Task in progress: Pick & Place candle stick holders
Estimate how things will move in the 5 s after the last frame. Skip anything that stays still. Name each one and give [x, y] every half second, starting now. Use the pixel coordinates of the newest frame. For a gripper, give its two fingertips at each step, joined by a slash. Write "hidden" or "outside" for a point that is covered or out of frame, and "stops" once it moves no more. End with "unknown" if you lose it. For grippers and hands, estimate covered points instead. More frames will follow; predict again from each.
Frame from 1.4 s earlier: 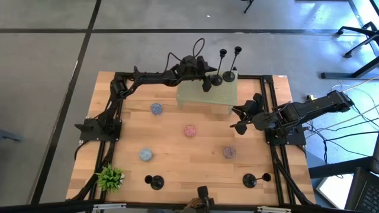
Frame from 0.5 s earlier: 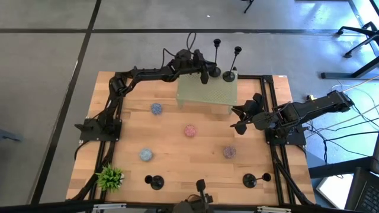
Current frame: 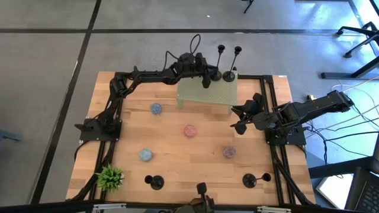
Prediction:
robot's left gripper: [218, 68]/[218, 69] [218, 68]/[218, 69] [217, 68]/[218, 71] [215, 66]/[216, 69] [203, 73]/[204, 77] [169, 105]/[168, 110] [142, 126]/[142, 131] [146, 157]/[144, 162] [151, 170]/[148, 174] [157, 179]/[153, 183] [157, 175]/[154, 179]
robot's right gripper: [232, 109]/[233, 107] [232, 109]/[233, 107] [230, 110]/[231, 108] [230, 113]/[231, 111] [229, 115]/[230, 113] [229, 115]/[230, 113] [229, 115]/[230, 113] [228, 115]/[229, 113] [227, 115]/[228, 113] stops

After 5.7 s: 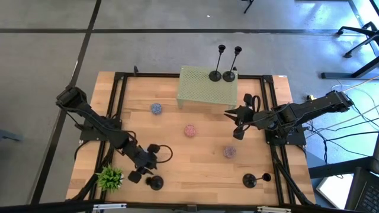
black candlestick holder: [155, 182] [154, 182] [165, 162] [177, 140] [192, 93] [198, 65] [199, 66] [201, 66] stops
robot's left gripper: [156, 170]/[153, 174] [156, 181]/[152, 185] [156, 184]/[155, 185] [174, 157]/[174, 157] [196, 88]/[196, 89] [201, 61]/[202, 61] [201, 62]/[202, 62] [204, 63]/[204, 64] [202, 62]/[204, 64] [202, 60]/[204, 65] [197, 57]/[200, 64]

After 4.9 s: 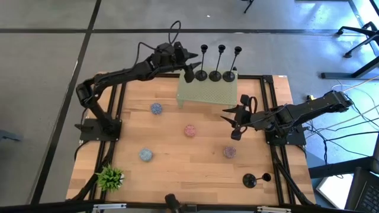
black candlestick holder: [256, 180] [256, 180] [256, 180] [256, 180] [255, 180] [253, 177] [248, 174] [235, 183] [232, 191] [232, 192] [231, 187]
robot's left gripper: [198, 56]/[201, 62] [195, 66]/[197, 73] [197, 76]/[198, 83] [196, 86]/[197, 93] [197, 89]/[198, 96] [197, 89]/[198, 96] [197, 89]/[197, 96] [198, 94]/[198, 101] [196, 96]/[196, 103] stops
robot's right gripper: [221, 117]/[223, 111] [238, 132]/[239, 126] [264, 155]/[265, 150] [264, 182]/[263, 176] [256, 186]/[254, 179] [250, 178]/[248, 172] [248, 177]/[247, 174] [239, 167]/[239, 165] [231, 168]/[230, 166] [230, 191]/[228, 186] [229, 191]/[227, 186]

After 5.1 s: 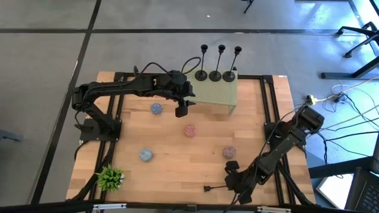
black candlestick holder: [231, 186] [230, 181] [228, 175] [224, 152] [226, 121] [236, 108] [216, 116] [210, 116] stops
robot's left gripper: [195, 97]/[195, 104] [195, 97]/[195, 104] [195, 99]/[195, 106] [182, 92]/[183, 99] [179, 110]/[178, 116] [183, 114]/[181, 121] [203, 108]/[202, 115] [210, 110]/[209, 116] [209, 113]/[209, 113] stops
robot's right gripper: [228, 189]/[227, 184] [229, 181]/[228, 177] [229, 176]/[229, 174] [223, 153]/[223, 152] [224, 118]/[224, 116] [236, 108]/[237, 106] [211, 118]/[212, 116] [206, 116]/[207, 114] stops

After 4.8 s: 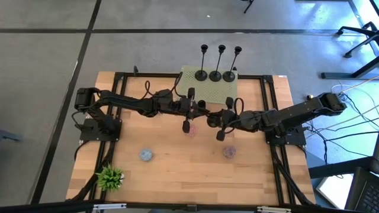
black candlestick holder: [209, 115] [209, 118] [208, 117] [201, 106] [190, 82] [186, 66] stops
robot's left gripper: [209, 113]/[209, 113] [209, 115]/[209, 115] [209, 115]/[209, 115] [202, 104]/[202, 105] [189, 74]/[189, 75] [186, 62]/[186, 62] [187, 60]/[187, 61] [187, 60]/[188, 62] [183, 61]/[186, 66] [166, 79]/[169, 87] [156, 96]/[160, 104]
robot's right gripper: [206, 115]/[207, 114] [205, 121]/[206, 119] [205, 122]/[206, 116] [217, 124]/[219, 118] [221, 124]/[222, 118] [220, 120]/[221, 114] stops

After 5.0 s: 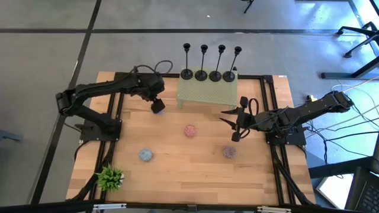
dark blue patterned candle tin: [156, 109] [156, 109] [156, 109] [156, 108] [156, 108] [156, 108] [156, 108] [156, 108] [156, 107] [157, 105] [164, 100]
robot's left gripper: [156, 96]/[160, 104] [156, 104]/[161, 112] [155, 104]/[159, 112] [150, 105]/[155, 114] [148, 107]/[153, 115] [153, 105]/[157, 114] [151, 104]/[157, 112] [154, 104]/[160, 112] [155, 104]/[160, 111] [155, 104]/[161, 111] [161, 95]/[167, 102]

